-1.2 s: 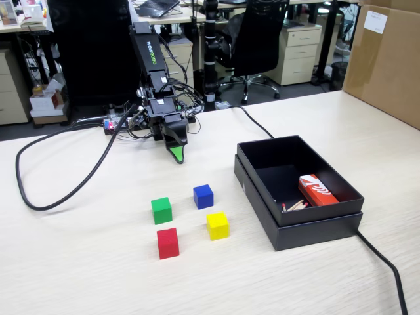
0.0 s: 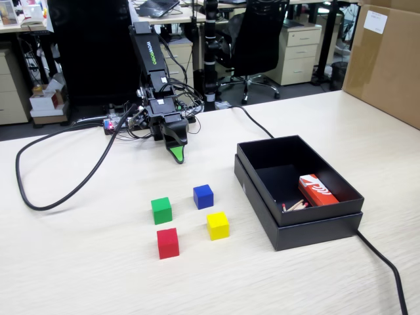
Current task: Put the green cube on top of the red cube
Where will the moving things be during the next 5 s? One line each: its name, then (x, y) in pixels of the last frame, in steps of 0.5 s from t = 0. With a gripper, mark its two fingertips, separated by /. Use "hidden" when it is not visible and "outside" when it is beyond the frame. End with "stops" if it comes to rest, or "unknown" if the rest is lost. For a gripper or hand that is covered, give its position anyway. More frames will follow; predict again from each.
black robot gripper: (184, 144)/(180, 162) (184, 144)/(180, 162) (184, 145)/(180, 162) (184, 147)/(180, 162) (180, 148)/(175, 157) (173, 148)/(168, 149) (162, 182)/(156, 175) (162, 202)/(156, 192) (163, 217)/(158, 200) (162, 222)/(159, 204) (160, 220)/(159, 205)

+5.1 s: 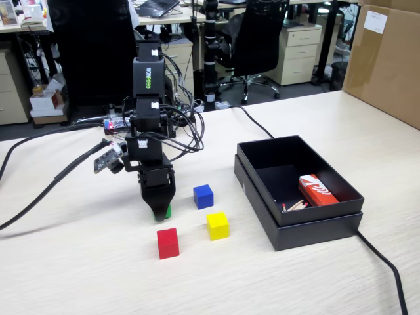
green cube: (161, 207) (163, 186) (163, 218) (165, 225) (167, 231) stops
black robot gripper: (160, 220)/(159, 205) (159, 198)/(159, 185) (161, 231)/(161, 216) (162, 234)/(162, 219) (163, 237)/(163, 222) (168, 201)/(165, 194) (176, 168)/(170, 169) (185, 152)/(179, 159) (187, 151)/(183, 163) (185, 147)/(182, 163) (183, 145)/(181, 162)

